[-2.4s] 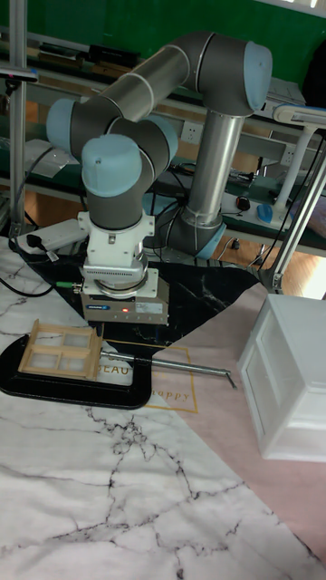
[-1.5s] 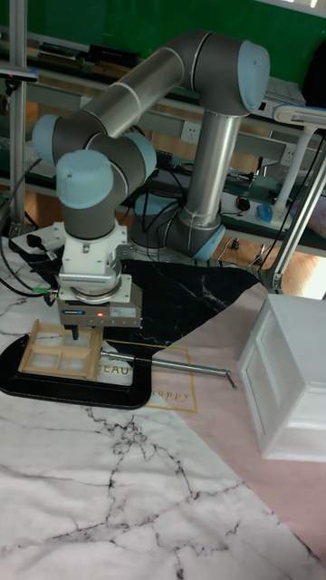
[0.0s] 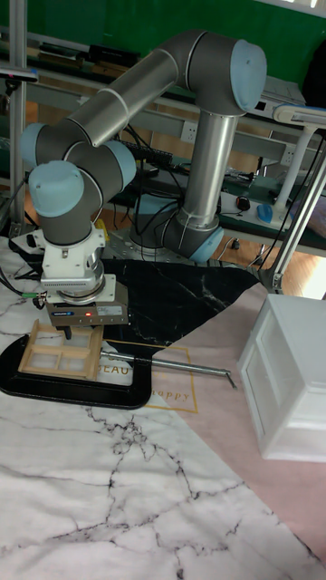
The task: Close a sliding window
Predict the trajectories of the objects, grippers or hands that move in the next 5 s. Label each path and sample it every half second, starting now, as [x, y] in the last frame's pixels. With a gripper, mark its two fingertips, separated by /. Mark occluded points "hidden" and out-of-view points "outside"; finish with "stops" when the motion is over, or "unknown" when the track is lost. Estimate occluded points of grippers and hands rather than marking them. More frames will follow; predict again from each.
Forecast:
robot gripper: [69, 339]/[121, 338] [68, 340]/[120, 338] [67, 340]/[119, 338] [66, 340]/[117, 338] [67, 340]/[115, 340] [66, 342]/[113, 342] [65, 345]/[113, 344] [69, 344]/[119, 342] [73, 343]/[123, 341] [71, 342]/[122, 340] [69, 340]/[120, 338]

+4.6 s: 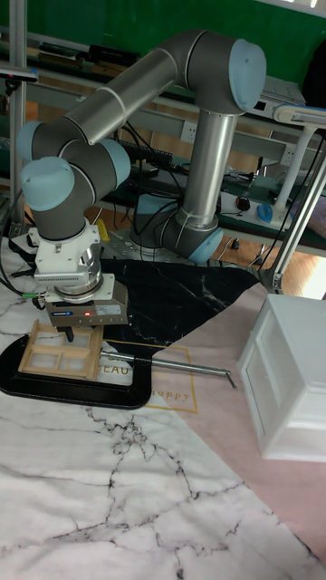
robot gripper: [71, 342]/[122, 339] [69, 340]/[120, 338] [67, 340]/[117, 337] [66, 340]/[113, 338] [64, 341]/[109, 339] [68, 339]/[114, 340] [74, 337]/[121, 340] [81, 341]/[127, 342] [86, 343]/[132, 343] stops

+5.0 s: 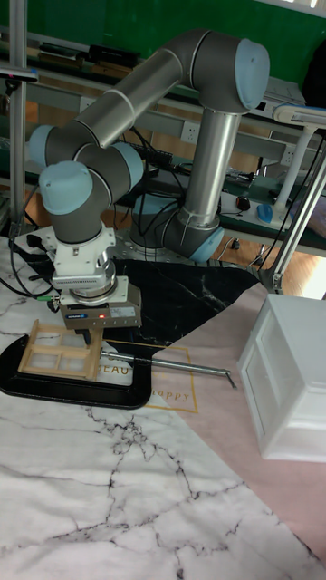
wooden sliding window sash: [74, 340] [74, 340] [74, 340] [73, 340] [72, 339] [70, 339] [69, 339] [63, 339] [57, 339] [51, 338] [51, 339]
robot gripper: [88, 345]/[132, 342] [88, 344]/[132, 342] [89, 344]/[132, 341] [88, 343]/[132, 342] [87, 342]/[132, 343] [86, 343]/[131, 344] [85, 344]/[130, 345] [80, 344]/[125, 345] [73, 344]/[119, 346] [68, 344]/[114, 346] [72, 344]/[118, 347]

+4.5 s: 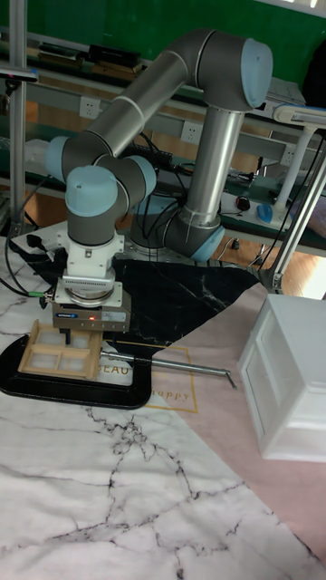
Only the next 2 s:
robot gripper: [68, 344]/[114, 346] [72, 344]/[118, 347] [77, 344]/[123, 348] [63, 343]/[113, 348] [48, 342]/[102, 348]

